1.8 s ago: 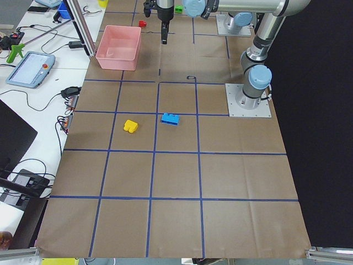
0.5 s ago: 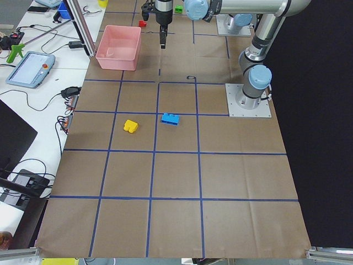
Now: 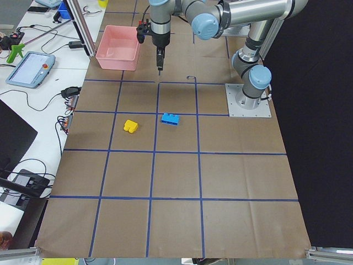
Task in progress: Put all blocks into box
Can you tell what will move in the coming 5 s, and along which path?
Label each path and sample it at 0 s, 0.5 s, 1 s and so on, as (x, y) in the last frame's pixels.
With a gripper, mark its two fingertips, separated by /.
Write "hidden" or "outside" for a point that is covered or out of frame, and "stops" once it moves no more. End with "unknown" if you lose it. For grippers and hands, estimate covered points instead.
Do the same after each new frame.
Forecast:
blue block: (170, 119) (170, 119) (170, 119) (170, 119) (170, 119) (170, 119) (170, 119) (170, 119) (170, 119) (169, 120) (159, 103)
robot's left gripper: (161, 71)/(162, 58) (166, 100)/(170, 85) (170, 110)/(176, 96) (170, 117)/(176, 104) (163, 122)/(169, 110) (162, 124)/(168, 112) (165, 124)/(170, 112) (166, 123)/(172, 112) (167, 123)/(172, 113) (167, 123)/(171, 115) (161, 121)/(165, 113)
robot's right gripper: outside outside outside outside outside outside (176, 4)/outside (178, 8)/(177, 2) (179, 10)/(178, 5) stops

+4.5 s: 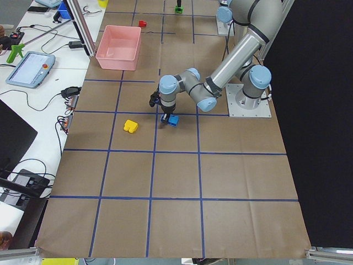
blue block: (169, 120) (158, 102) (147, 83) (135, 65) (126, 36) (123, 45) (120, 55) (119, 59) stops
robot's left gripper: (167, 123)/(170, 115) (161, 121)/(164, 113) (150, 107)/(153, 98) (134, 71)/(134, 62) (126, 41)/(124, 32) (119, 44)/(118, 36) (117, 51)/(115, 43) (117, 43)/(115, 32) (116, 44)/(115, 32) (112, 71)/(115, 58) (113, 99)/(120, 84)
robot's right gripper: (180, 11)/(179, 6) (181, 12)/(180, 7) (181, 12)/(180, 8) (180, 11)/(180, 8) (177, 3)/outside outside outside outside outside (122, 17)/(124, 15) (119, 30)/(122, 27)

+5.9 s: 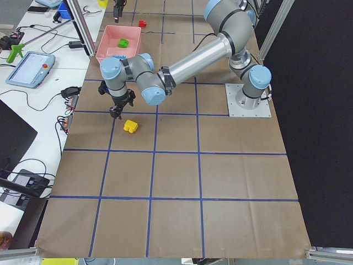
yellow block: (131, 126) (131, 126) (131, 126) (131, 127) (131, 127) (131, 127) (126, 119) (122, 110) (119, 78) (117, 52) (118, 47)
robot's left gripper: (121, 118)/(131, 106) (128, 126)/(137, 114) (128, 132)/(136, 120) (127, 133)/(135, 121) (127, 133)/(134, 121) (127, 132)/(133, 123) (124, 131)/(129, 123) (119, 118)/(123, 108) (117, 88)/(118, 78) (117, 54)/(116, 46) (120, 44)/(118, 37)
robot's right gripper: (118, 23)/(121, 17) (124, 7)/outside (136, 12)/(136, 5) (142, 17)/(142, 10) (142, 23)/(142, 16) (141, 26)/(140, 19) (142, 28)/(142, 22) (143, 28)/(142, 24) (141, 25)/(141, 22) (139, 17)/(139, 14) (137, 11)/(137, 8)

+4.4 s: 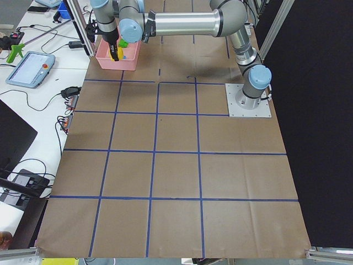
yellow block: (116, 54) (118, 48) (119, 43) (122, 55) stops
red block: hidden hidden hidden hidden hidden (124, 29) (125, 41) (126, 55) stops
robot's left gripper: (117, 61)/(116, 53) (120, 45)/(118, 37) (120, 49)/(119, 42) (119, 50)/(118, 41) (118, 44)/(117, 33) (126, 51)/(127, 38) (148, 48)/(150, 37) (154, 46)/(156, 34) (154, 45)/(156, 34) stops
robot's right gripper: (140, 19)/(139, 17) (138, 12)/(137, 10) (132, 8)/(132, 6) (127, 10)/(128, 9) (124, 19)/(126, 18) (122, 31)/(124, 30) (120, 30)/(126, 28) (123, 28)/(128, 25) (135, 12)/(138, 6) outside outside

